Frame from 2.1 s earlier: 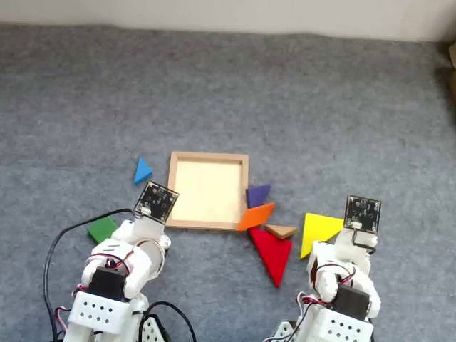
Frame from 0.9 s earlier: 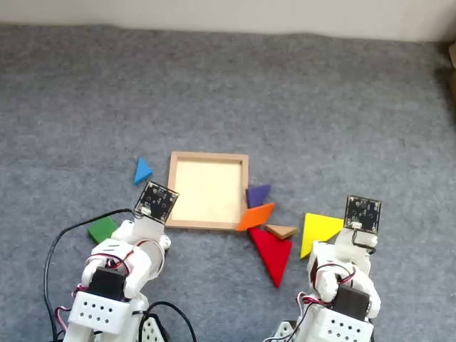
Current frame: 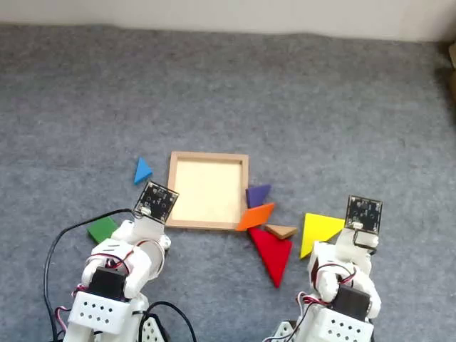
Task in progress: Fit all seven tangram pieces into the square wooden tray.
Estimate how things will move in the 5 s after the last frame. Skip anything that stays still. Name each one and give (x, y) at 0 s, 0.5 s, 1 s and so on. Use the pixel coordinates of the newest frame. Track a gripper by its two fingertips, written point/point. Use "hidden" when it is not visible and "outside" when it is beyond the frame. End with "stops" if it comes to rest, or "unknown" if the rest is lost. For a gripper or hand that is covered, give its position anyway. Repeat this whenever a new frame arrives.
right gripper: (340, 258)/(348, 260) (347, 249)/(356, 252) (331, 224)/(342, 229) (321, 221)/(338, 231) (313, 218)/(336, 234) (310, 216)/(334, 235) (309, 215)/(333, 236) (309, 216)/(333, 237) (311, 216)/(335, 237) (312, 216)/(336, 237) (321, 212)/(340, 227)

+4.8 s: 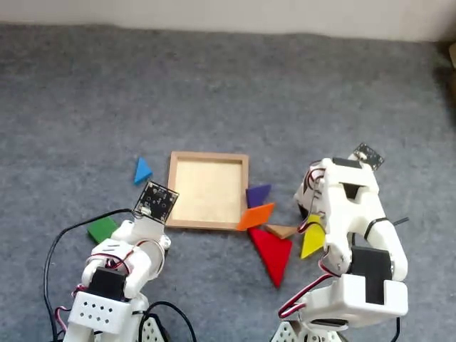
right gripper: (315, 216)/(336, 235) (329, 206)/(345, 216) (315, 212)/(336, 223) (317, 214)/(339, 231) (318, 214)/(339, 232) (319, 214)/(339, 232) (325, 212)/(343, 224) (318, 212)/(339, 226) (315, 214)/(336, 231) (321, 214)/(341, 231) (323, 214)/(341, 230)

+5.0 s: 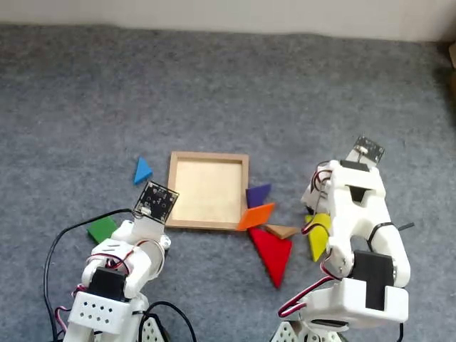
large yellow triangle: (324, 229) (323, 230) (323, 230) (323, 230) (319, 224) (291, 206) (243, 188) (225, 188) (222, 191) (226, 193) hidden
right gripper: (323, 214)/(341, 230) (306, 216)/(328, 232) (313, 215)/(333, 232) (317, 215)/(335, 232) (314, 210)/(330, 227) (288, 194)/(302, 207) (239, 178)/(254, 187) (220, 179)/(236, 186) (217, 182)/(233, 189) (223, 182)/(240, 190) (218, 188)/(236, 191)

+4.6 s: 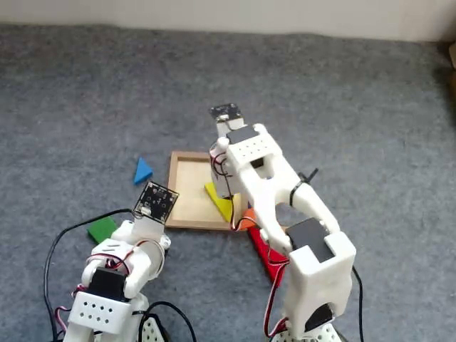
large red triangle: (273, 252) (273, 252) (273, 252) (272, 253) (272, 254) (272, 254) (272, 254) (268, 250) (258, 241) stops
right gripper: (224, 182)/(242, 190) (216, 189)/(235, 192) (207, 195)/(229, 194) (226, 200)/(243, 199) (244, 211)/(260, 208) (255, 240)/(275, 235) (258, 257)/(281, 241) (257, 259)/(278, 239) (256, 249)/(275, 236) (257, 245)/(276, 236) (252, 248)/(271, 232)

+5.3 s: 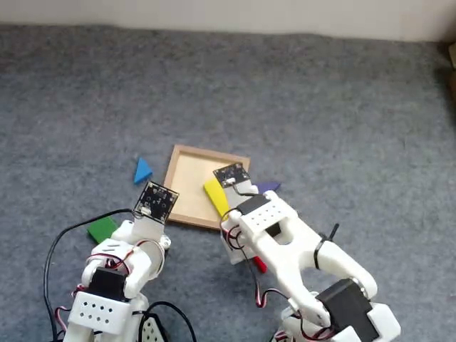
large red triangle: (255, 239) (259, 229) (233, 209) (218, 207) (202, 204) stops
right gripper: (247, 252)/(266, 229) (254, 242)/(269, 220) (234, 224)/(249, 207) (225, 217)/(239, 202) (216, 209)/(229, 197) (209, 206)/(223, 198) (212, 202)/(224, 195) (223, 192)/(234, 188) (236, 193)/(246, 190) (249, 194)/(259, 192) (226, 196)/(236, 193)

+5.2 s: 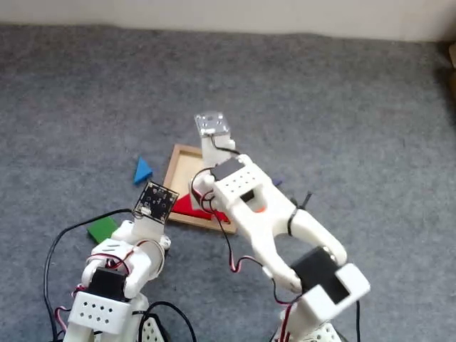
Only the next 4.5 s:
right gripper: (213, 204)/(223, 201) (234, 215)/(244, 212) (262, 199)/(272, 198) (256, 204)/(270, 203) (252, 203)/(267, 202) (250, 199)/(266, 197) (247, 194)/(265, 193) (252, 194)/(271, 194) (255, 199)/(277, 200) (254, 199)/(276, 200)

